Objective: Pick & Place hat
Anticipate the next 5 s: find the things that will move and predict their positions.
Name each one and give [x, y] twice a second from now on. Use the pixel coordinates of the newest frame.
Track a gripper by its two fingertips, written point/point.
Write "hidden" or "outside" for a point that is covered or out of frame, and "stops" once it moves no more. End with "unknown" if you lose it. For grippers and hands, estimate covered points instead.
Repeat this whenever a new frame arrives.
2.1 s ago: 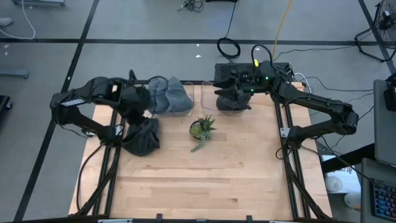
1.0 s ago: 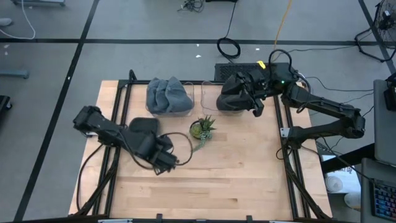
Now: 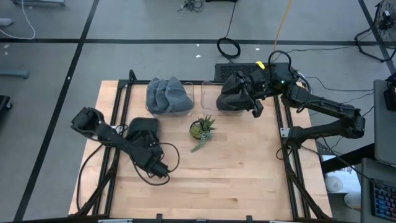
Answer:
black baseball cap: [141, 136] [142, 139] [148, 150] [163, 160] [174, 147] [182, 125] [191, 112] [194, 104] [197, 100] [199, 96] [203, 93]
robot's left gripper: [141, 153]/[146, 161] [142, 155]/[144, 160] [147, 171]/[147, 172] [157, 169]/[157, 169] [167, 149]/[167, 150] [172, 130]/[172, 130] [181, 111]/[181, 111] [190, 92]/[190, 93] [194, 74]/[194, 74] [195, 72]/[195, 73] [195, 68]/[195, 71]
robot's right gripper: [227, 101]/[222, 92] [227, 101]/[223, 92] [230, 97]/[226, 87] [230, 100]/[225, 91] [226, 114]/[222, 103] [224, 107]/[222, 98] [219, 102]/[218, 94] [216, 98]/[216, 91] [211, 106]/[212, 99] [204, 112]/[205, 107] [210, 106]/[210, 106]

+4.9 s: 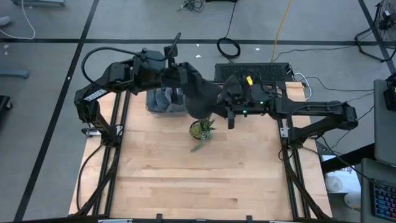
black baseball cap: [200, 93] [215, 91] [229, 89] [239, 88] [233, 91] [217, 92] [200, 94] [189, 98] [191, 104] [193, 104] [198, 105]
robot's left gripper: [196, 72]/[196, 72] [192, 67]/[194, 76] [198, 84]/[198, 94] [212, 89]/[211, 98] [217, 99]/[213, 107] [204, 107]/[204, 107] [177, 101]/[177, 101] [169, 106]/[169, 106] [169, 111]/[169, 112] [174, 110]/[174, 111] [178, 114]/[178, 114]
robot's right gripper: [206, 107]/[206, 107] [233, 103]/[233, 103] [247, 109]/[247, 109] [246, 109]/[246, 109] [244, 109]/[244, 109] [237, 111]/[237, 108] [234, 107]/[232, 99] [215, 103]/[214, 95] [218, 95]/[218, 87] [215, 102]/[214, 94] [216, 101]/[216, 92]

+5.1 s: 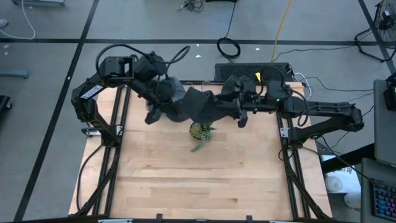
black baseball cap: [199, 105] [200, 105] [204, 97] [230, 106] [222, 97] [221, 82] [225, 82] [223, 86] [222, 89] [223, 91] [225, 92]
robot's left gripper: [178, 114]/[178, 114] [178, 114]/[178, 114] [179, 108]/[179, 109] [169, 82]/[171, 87] [162, 78]/[164, 83] [145, 68]/[148, 74] [138, 68]/[141, 73] stops
robot's right gripper: [215, 104]/[215, 96] [214, 104]/[213, 98] [218, 100]/[218, 99] [229, 91]/[229, 90] [229, 89]/[229, 89] [221, 73]/[221, 72] [217, 69]/[217, 69] [213, 72]/[213, 72] [218, 84]/[218, 84] [227, 82]/[227, 82] [229, 87]/[230, 86]

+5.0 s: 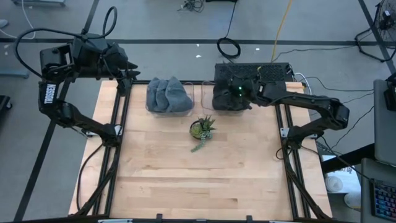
robot's left gripper: [138, 67]/[140, 73] [139, 70]/[142, 75] [139, 69]/[142, 75] [139, 70]/[141, 75] [139, 70]/[142, 75] [133, 73]/[133, 80] [128, 90]/[127, 97] [146, 103]/[145, 109] [151, 112]/[151, 117] [153, 116]/[154, 121] [156, 120]/[157, 124]
robot's right gripper: [229, 87]/[230, 86] [222, 78]/[226, 76] [206, 85]/[206, 85] [219, 93]/[219, 93] [222, 86]/[222, 86] [222, 87]/[222, 87] [232, 106]/[232, 106] [237, 123]/[237, 123] [239, 119]/[239, 119] [242, 113]/[242, 113] [243, 119]/[243, 119]

